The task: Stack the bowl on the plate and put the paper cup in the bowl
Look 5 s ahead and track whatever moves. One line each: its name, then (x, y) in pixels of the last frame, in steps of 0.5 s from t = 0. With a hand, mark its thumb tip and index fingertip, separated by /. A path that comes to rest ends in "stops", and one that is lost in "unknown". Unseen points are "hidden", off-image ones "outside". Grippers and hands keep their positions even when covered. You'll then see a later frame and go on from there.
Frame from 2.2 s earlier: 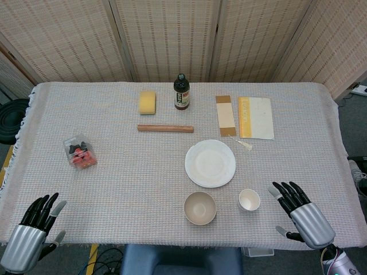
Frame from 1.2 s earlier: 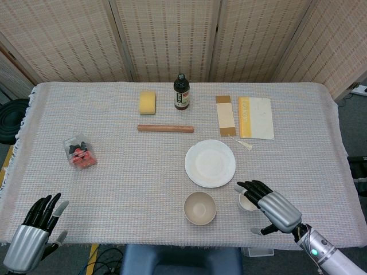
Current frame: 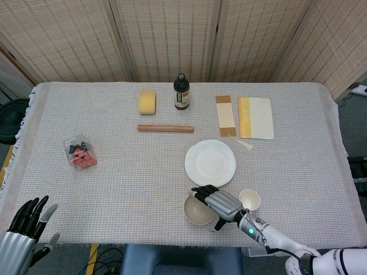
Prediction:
beige bowl: (200, 208) (200, 208) (200, 208) (199, 207) (196, 201) (205, 179) (215, 162) (216, 159) (214, 163) stops
left robot hand: (58, 234)/(57, 205) (56, 234)/(53, 205) (54, 235)/(50, 206) (51, 235)/(46, 207) (49, 236)/(43, 208) (52, 236)/(48, 207) (55, 232)/(52, 203) (54, 230)/(51, 201) (53, 231)/(50, 201) (54, 230)/(52, 201) (57, 230)/(56, 201)
right robot hand: (209, 230)/(189, 192) (205, 228)/(185, 192) (204, 228)/(184, 192) (202, 226)/(183, 192) (199, 221)/(180, 188) (205, 198)/(192, 162) (214, 179)/(205, 144) (214, 175)/(206, 142) (213, 178)/(203, 144) (218, 184)/(206, 147) (234, 196)/(218, 158)

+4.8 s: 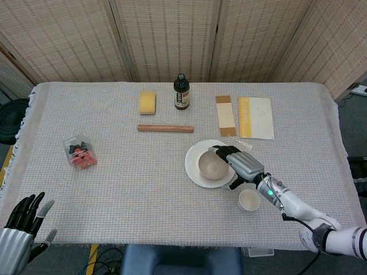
white paper cup: (249, 200) (249, 200) (249, 200) (249, 200) (249, 200) (249, 200) (242, 188) (228, 167) (217, 159) (214, 161) (215, 162)
right robot hand: (222, 188)/(209, 149) (249, 208)/(230, 170) (260, 217)/(239, 180) (257, 217)/(237, 183) (257, 216)/(239, 186) (254, 212)/(240, 189) (247, 200)/(235, 176) (233, 179)/(223, 155) (220, 170)/(211, 147) (217, 172)/(209, 150) (218, 172)/(209, 152)

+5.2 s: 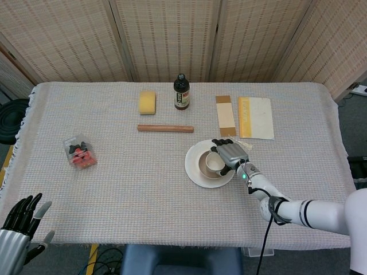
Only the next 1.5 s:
left robot hand: (53, 231)/(51, 202) (52, 230)/(49, 201) (52, 227)/(49, 199) (55, 224)/(54, 195)
right robot hand: (218, 172)/(210, 152) (224, 175)/(213, 143) (246, 184)/(236, 147) (280, 199)/(276, 162)

